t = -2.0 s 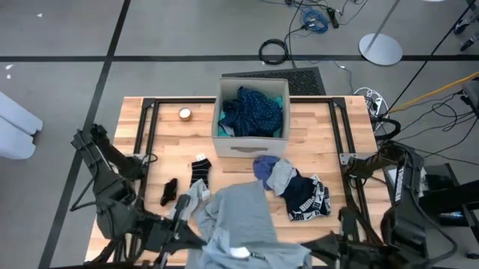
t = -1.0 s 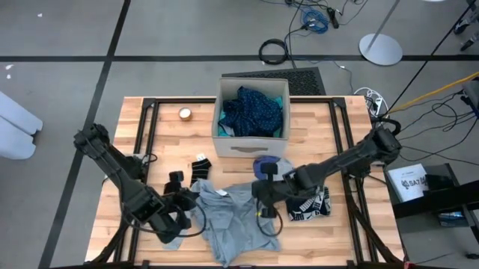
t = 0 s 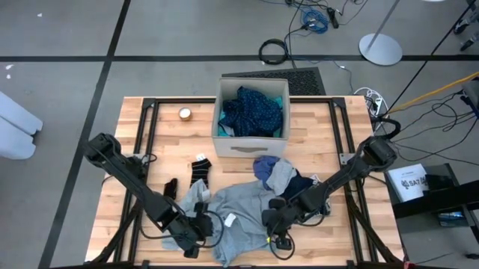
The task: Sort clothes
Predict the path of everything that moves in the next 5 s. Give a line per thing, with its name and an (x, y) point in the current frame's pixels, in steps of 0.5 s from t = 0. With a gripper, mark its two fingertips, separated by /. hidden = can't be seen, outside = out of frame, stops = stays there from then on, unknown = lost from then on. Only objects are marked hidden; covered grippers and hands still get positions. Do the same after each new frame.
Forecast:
gray shirt: (239, 220) (239, 220) (239, 220) (243, 218) (256, 220) (251, 222) (238, 222) (237, 220) (245, 215) (254, 211) (265, 207)
navy Puma underwear: (306, 197) (306, 197) (306, 197) (307, 197) (312, 191) (313, 191) (314, 190) stops
crumpled gray sock: (281, 176) (281, 176) (281, 176) (282, 176) (286, 173) (286, 173) (286, 173) (286, 173) (286, 173) (287, 173) (291, 170)
robot's left gripper: (213, 234)/(213, 235) (210, 237)/(206, 250) (208, 235)/(200, 250) (212, 207)/(206, 223) (212, 213)/(206, 229) (213, 208)/(208, 225) (206, 170)/(210, 185) stops
robot's right gripper: (269, 234)/(269, 234) (273, 243)/(272, 235) (273, 244)/(272, 232) (284, 218)/(284, 217) (297, 210)/(297, 210) (269, 221)/(269, 221) (249, 218)/(249, 218) (243, 225)/(243, 224) (241, 226)/(241, 226) (271, 211)/(271, 211) (276, 206)/(276, 206)

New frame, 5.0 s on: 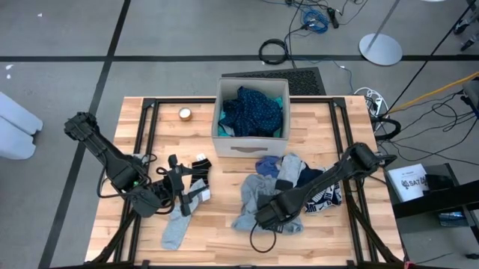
gray shirt: (265, 207) (256, 210) (246, 214) (235, 218) (234, 217) (259, 204) (265, 202) (259, 206) (259, 204) stops
robot's right gripper: (276, 206)/(276, 206) (266, 209)/(266, 209) (271, 198)/(271, 198) (241, 214)/(241, 214) (245, 219)/(245, 219) (277, 201)/(277, 201) (273, 201)/(273, 201) (261, 212)/(262, 206) (257, 227)/(259, 212) (257, 226)/(260, 211) (261, 215)/(262, 208)

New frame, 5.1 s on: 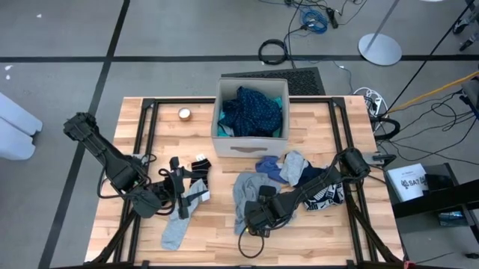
gray shirt: (257, 202) (257, 202) (257, 201) (256, 201) (257, 200) (254, 202) (242, 185) (239, 140) (240, 100) (245, 98) (247, 109)
robot's left gripper: (205, 175)/(208, 190) (205, 175)/(208, 190) (205, 175)/(208, 190) (205, 175)/(209, 190) (205, 175)/(209, 190) (205, 175)/(209, 190) (205, 175)/(208, 190) (205, 175)/(208, 190) (205, 176)/(208, 191) (210, 159)/(214, 173) (211, 155)/(215, 169)
robot's right gripper: (261, 214)/(262, 210) (261, 211)/(261, 210) (260, 211)/(260, 209) (258, 211)/(259, 209) (258, 208)/(258, 206) (257, 206)/(257, 204) (253, 184)/(254, 182) (246, 152)/(246, 149) (251, 95)/(253, 93) (249, 95)/(250, 93) (244, 107)/(245, 105)

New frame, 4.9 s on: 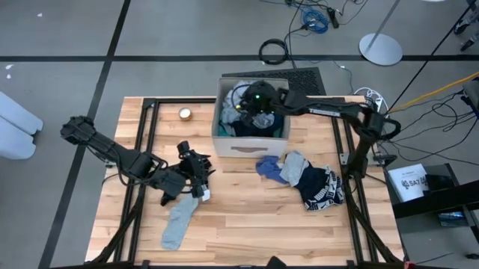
gray shirt: (245, 107) (251, 117) (251, 115) stops
robot's left gripper: (211, 156)/(215, 170) (211, 153)/(215, 166) (211, 151)/(216, 165) (211, 152)/(216, 165) (211, 152)/(216, 165) (211, 152)/(216, 165) (214, 156)/(218, 170) (221, 163)/(224, 176) (227, 169)/(229, 182) (229, 173)/(230, 187) (229, 174)/(230, 188)
robot's right gripper: (244, 104)/(245, 102) (251, 121)/(252, 119) (250, 119)/(252, 114) (254, 110)/(259, 101) (263, 125)/(267, 115) (265, 175)/(265, 163) (285, 185)/(289, 176) (293, 196)/(298, 188) (299, 201)/(305, 193) (303, 201)/(310, 194) (304, 204)/(309, 198)

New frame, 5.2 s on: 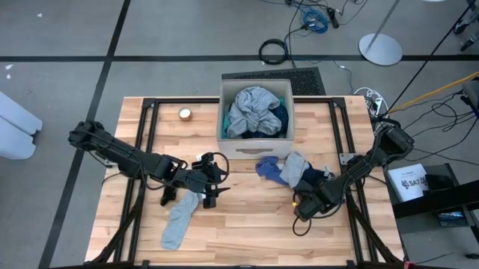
navy Puma underwear: (317, 187) (311, 191) (274, 197) (257, 194) (251, 190) (256, 193) (255, 192) (248, 151) (270, 112) (265, 93) (256, 111)
blue sock: (270, 169) (268, 170) (257, 173) (253, 174) stops
crumpled gray sock: (294, 169) (292, 173) (282, 188) (283, 198) (283, 198) hidden (283, 198) stops
robot's left gripper: (229, 174)/(230, 188) (229, 174)/(230, 188) (233, 182)/(232, 196) (234, 188)/(231, 203) (230, 178)/(229, 193) (210, 165)/(210, 180) (189, 153)/(189, 167) stops
robot's right gripper: (307, 204)/(308, 201) (300, 203)/(300, 203) (272, 196)/(272, 196) (259, 176)/(259, 176) (254, 176)/(254, 176) (258, 181)/(258, 181) (254, 180)/(254, 180) (259, 141)/(259, 141) (283, 79)/(283, 79) (268, 64)/(268, 64) (240, 101)/(240, 101)

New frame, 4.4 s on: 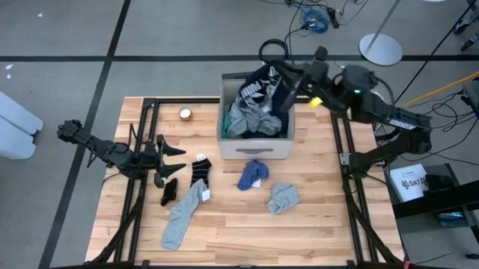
navy Puma underwear: (267, 90) (258, 108) (250, 122) (250, 125) (250, 124) (250, 125) stops
robot's right gripper: (274, 63)/(274, 63) (243, 90)/(243, 90) (242, 134)/(242, 134) (243, 137)/(243, 136) (244, 133)/(245, 126) (239, 109)/(242, 103) (238, 126)/(241, 121) (238, 131)/(240, 126) (241, 108)/(244, 102) (251, 124)/(252, 117) (261, 172)/(261, 164)

